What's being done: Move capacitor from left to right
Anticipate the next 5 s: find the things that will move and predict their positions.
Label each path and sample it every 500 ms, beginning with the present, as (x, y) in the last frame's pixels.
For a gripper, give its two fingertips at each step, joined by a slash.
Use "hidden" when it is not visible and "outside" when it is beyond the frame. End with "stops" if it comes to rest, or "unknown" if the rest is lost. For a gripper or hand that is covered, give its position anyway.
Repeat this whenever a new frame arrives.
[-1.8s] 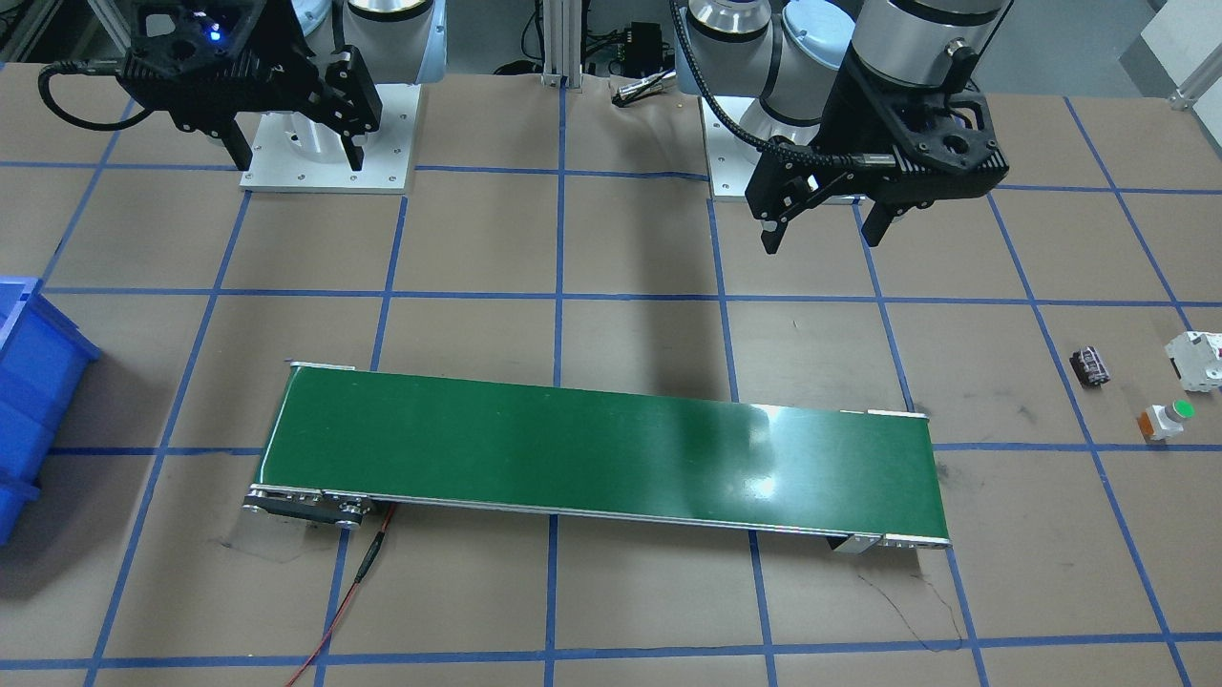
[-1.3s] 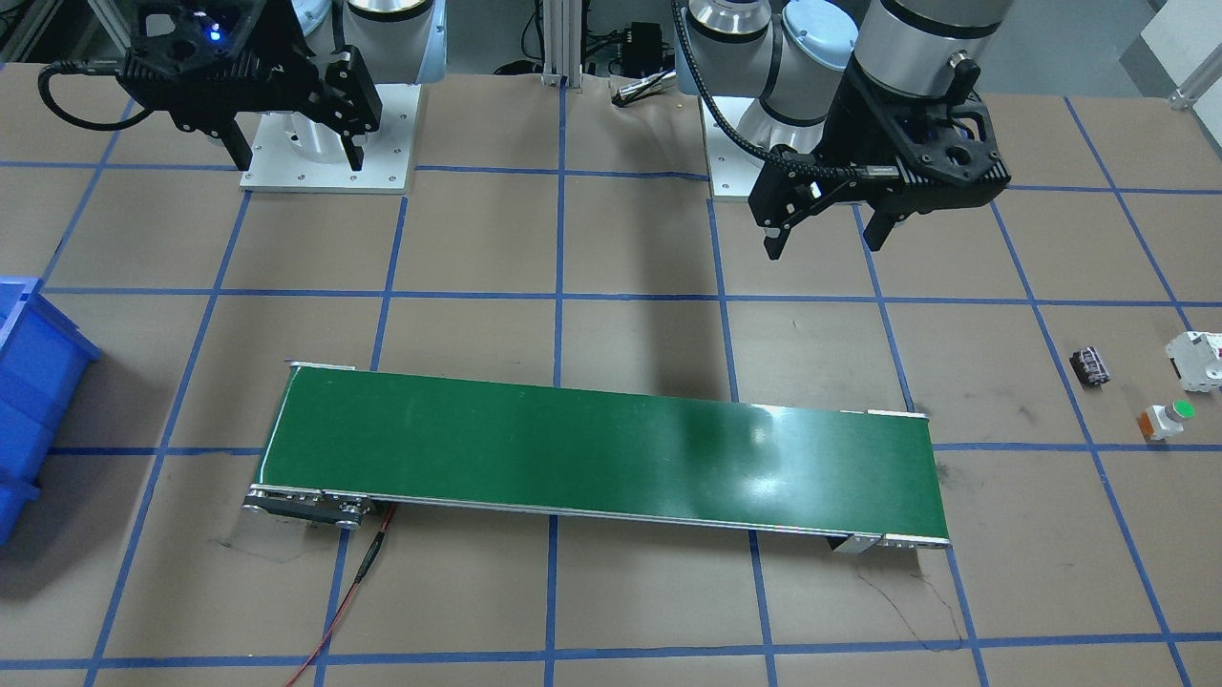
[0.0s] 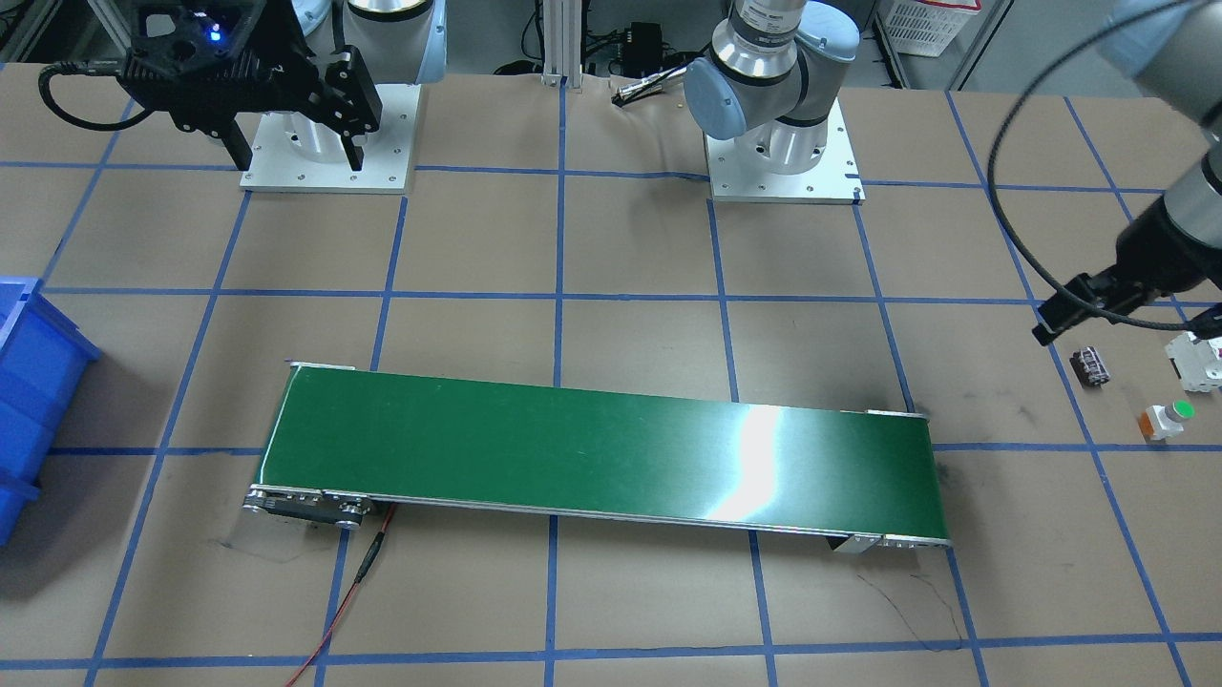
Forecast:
small black capacitor: (1088, 366) (1088, 366) (1088, 366) (1088, 366) (1088, 366) (1075, 382) (1059, 401) (1036, 425) (973, 477) (928, 503) (910, 490)
robot's left gripper: (1124, 331)/(1062, 349) (1146, 364)/(1089, 375) (1140, 369)/(1088, 379) (1119, 372)/(1069, 380) (1111, 360)/(1068, 367) (1109, 361)/(1089, 363) (1140, 376)/(1113, 375) (1041, 412)/(1012, 409) (957, 475)/(928, 474) (935, 494)/(907, 495) (916, 481)/(888, 482)

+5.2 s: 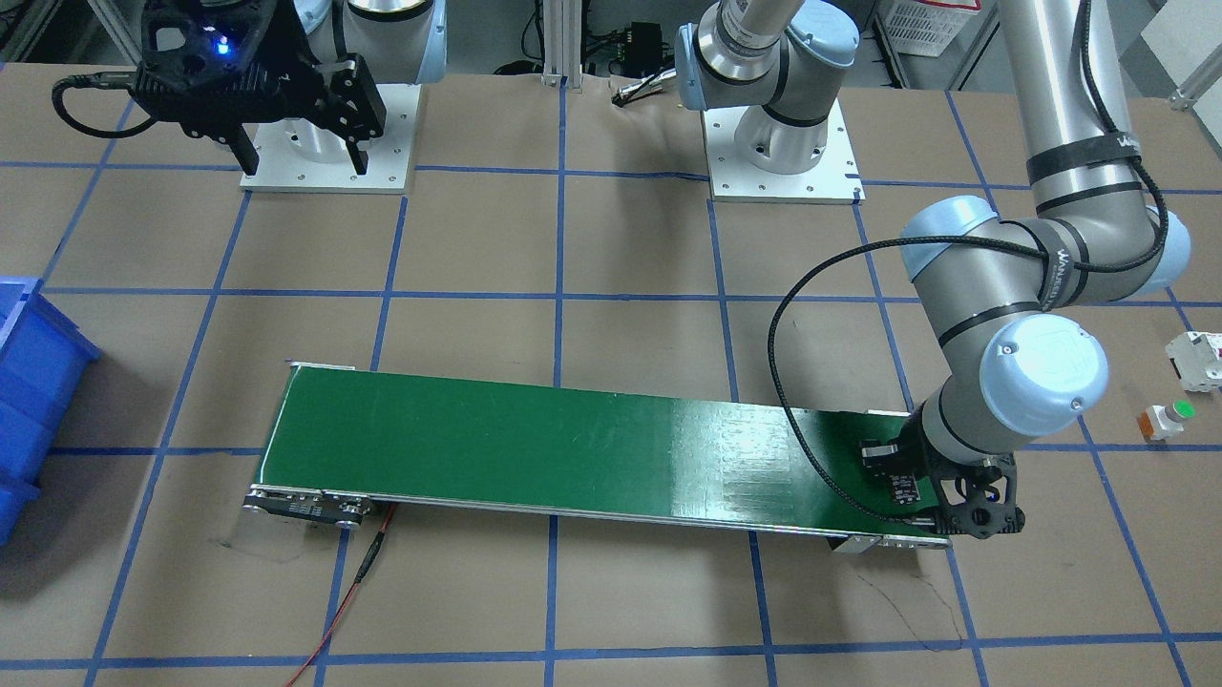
small black capacitor: (905, 487) (881, 482) (857, 477) (828, 472) (785, 468) (743, 464) (713, 461) (685, 458) (644, 455) (609, 452) (575, 451)
robot's left gripper: (909, 473)/(881, 474) (896, 464)/(869, 465) (885, 462)/(833, 463) (900, 388)/(818, 393) (880, 303)/(789, 306) (869, 265)/(775, 264) stops
robot's right gripper: (361, 172)/(260, 173) (363, 172)/(262, 173) (361, 173)/(261, 174) (355, 190)/(254, 188) (367, 281)/(275, 277) (400, 377)/(322, 373) (404, 400)/(336, 406) (401, 402)/(334, 408) (400, 411)/(332, 423) stops

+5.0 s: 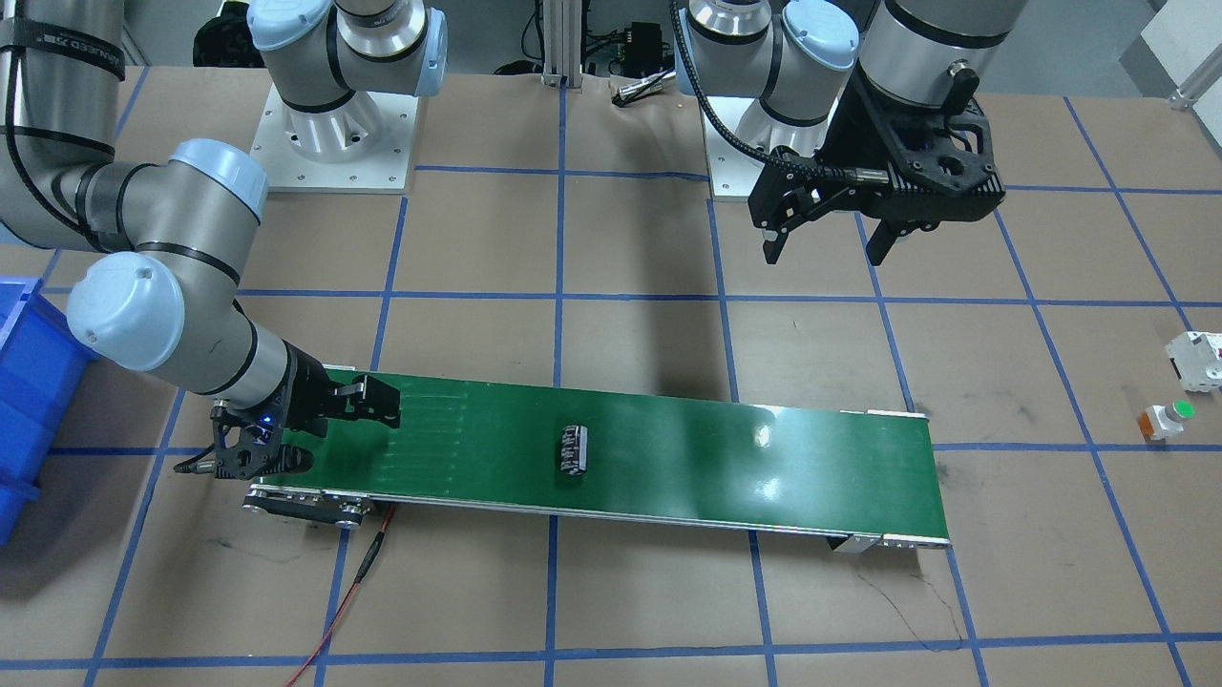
small black capacitor: (573, 450) (549, 448) (517, 445) (475, 442) (435, 439) (404, 437) (373, 435) (325, 437) (251, 448) hidden hidden
robot's right gripper: (399, 421)/(332, 429) (400, 422)/(334, 429) (401, 422)/(335, 429) (402, 422)/(336, 429) (403, 423)/(337, 429) (404, 422)/(338, 429) (400, 424)/(341, 430) (383, 430)/(359, 432) (313, 445)/(283, 448) (97, 428)/(59, 436) outside

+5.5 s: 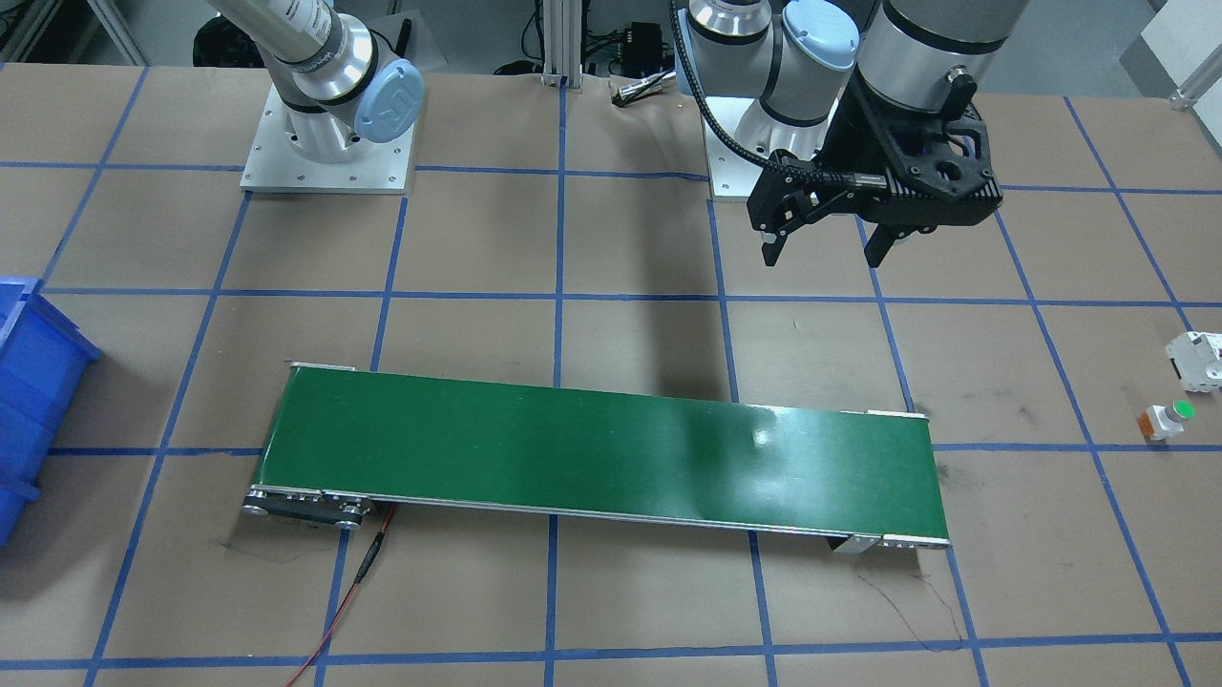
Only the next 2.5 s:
robot's right gripper: outside outside outside (83, 255)/outside (292, 225)/(192, 244) (407, 234)/(308, 247)

